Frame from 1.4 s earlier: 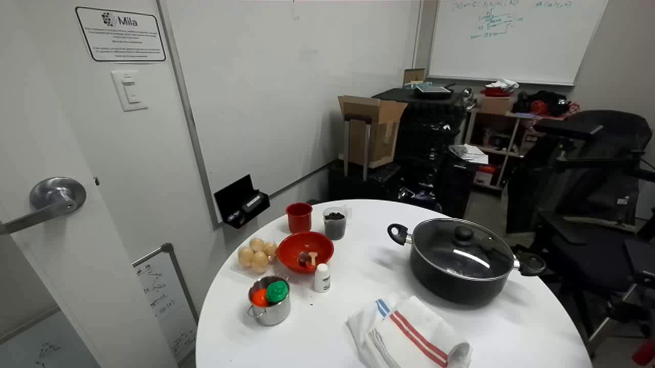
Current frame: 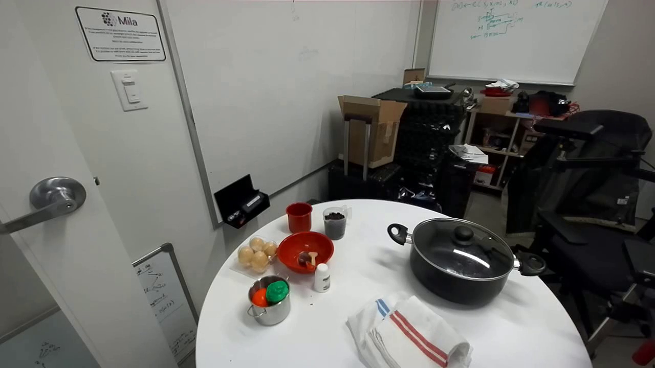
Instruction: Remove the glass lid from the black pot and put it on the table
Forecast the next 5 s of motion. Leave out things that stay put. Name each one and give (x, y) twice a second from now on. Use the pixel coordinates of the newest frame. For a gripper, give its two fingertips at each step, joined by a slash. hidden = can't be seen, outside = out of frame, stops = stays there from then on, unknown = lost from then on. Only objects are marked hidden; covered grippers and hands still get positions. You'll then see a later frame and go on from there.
gripper: outside (632, 177)/(619, 188) (570, 200)/(539, 211) (544, 217)/(504, 224) (511, 226)/(471, 229) (490, 238)/(452, 236) (491, 242)/(453, 240) (487, 241)/(450, 237) (479, 241)/(453, 237) (472, 239)/(453, 236) (473, 234)/(454, 230)

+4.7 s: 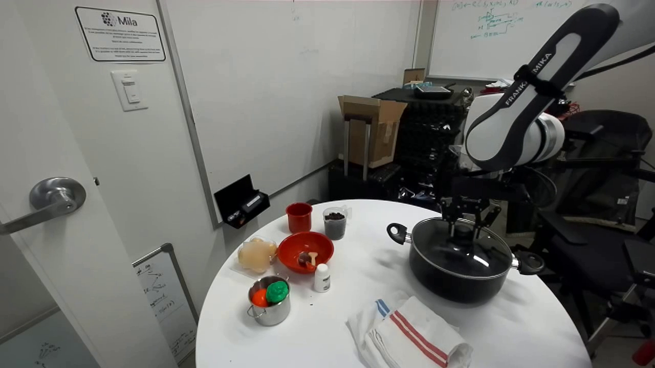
glass lid with black knob: (462, 246) (465, 237) (458, 224) (436, 221) (419, 234) (407, 254) (388, 285) (380, 313) (373, 333) (376, 346) (377, 350)
gripper: (472, 239)/(453, 236) (475, 230)/(456, 226) (472, 215)/(452, 213) (448, 205)/(429, 208) (429, 212)/(412, 222) (414, 227)/(400, 243) (392, 257)/(382, 275) (383, 285)/(375, 305) (375, 312)/(369, 335) (375, 325)/(371, 347) (378, 323)/(375, 345)

